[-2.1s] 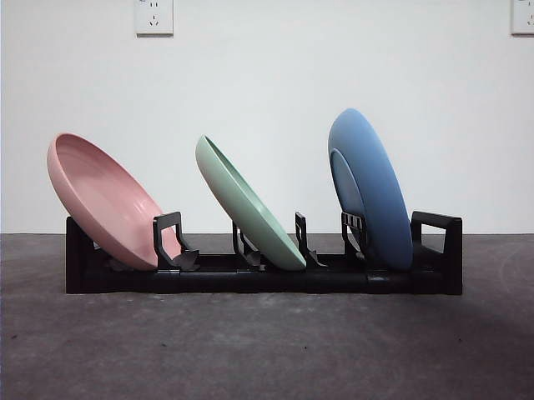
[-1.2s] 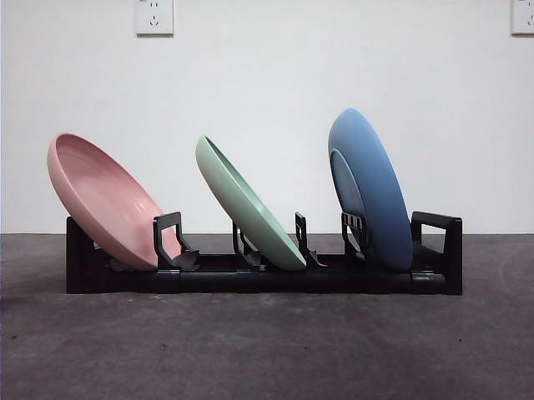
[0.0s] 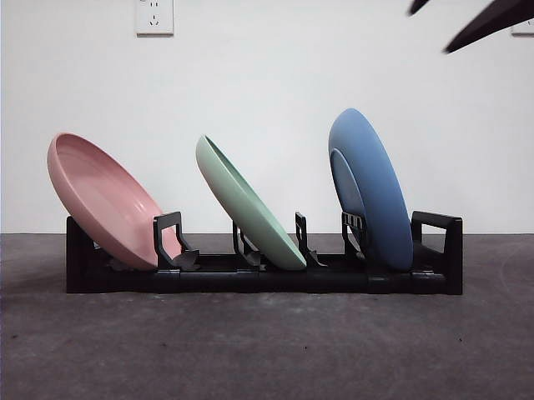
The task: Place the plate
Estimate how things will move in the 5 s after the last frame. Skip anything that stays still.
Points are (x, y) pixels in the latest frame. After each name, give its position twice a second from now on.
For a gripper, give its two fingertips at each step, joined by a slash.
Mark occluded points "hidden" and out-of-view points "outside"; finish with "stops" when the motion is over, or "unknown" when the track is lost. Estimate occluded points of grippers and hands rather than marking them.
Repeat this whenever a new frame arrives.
blue plate: (370, 189) (370, 185) (363, 132) (361, 18) (413, 92) (302, 239) (259, 324) (257, 333) stops
pink plate: (113, 202) (113, 202) (113, 202) (113, 202) (113, 202) (113, 202) (113, 202) (113, 202) (113, 202) (111, 191) (85, 95)
left gripper: outside outside outside outside outside outside outside outside (42, 122)/(82, 124) (48, 142)/(68, 144) (27, 54)/(35, 60)
right gripper: (409, 14)/(445, 52) (332, 99)/(360, 116) (335, 103)/(346, 101) outside (424, 13)/(434, 10) (303, 248)/(309, 233) (274, 366)/(275, 344) (267, 312)/(269, 288) outside outside outside

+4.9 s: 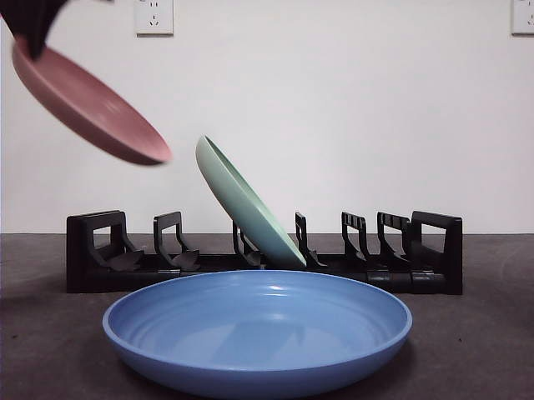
pink plate: (88, 103) (57, 63) (25, 154) (173, 260) (254, 306) (256, 318) stops
green plate: (249, 205) (249, 205) (249, 205) (249, 205) (249, 205) (249, 205) (249, 205) (249, 205) (248, 204) (256, 50) (287, 3)
left gripper: (27, 54)/(35, 60) outside outside (52, 225)/(66, 226) (124, 277)/(137, 282) (7, 79)/(35, 80) outside outside outside outside outside
right gripper: outside outside outside outside outside outside (277, 0)/(317, 24) (169, 107)/(207, 127) (187, 144)/(203, 141) outside outside

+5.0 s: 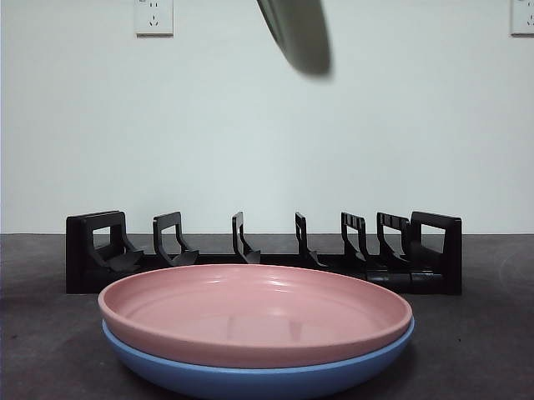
green plate: (289, 2) (296, 154) (292, 255) (277, 284) (259, 302) stops
right gripper: outside (264, 162)/(275, 150) (292, 259)/(295, 239) (295, 301)/(292, 267) (182, 99)/(215, 94) (419, 117)/(446, 109) outside outside outside outside outside

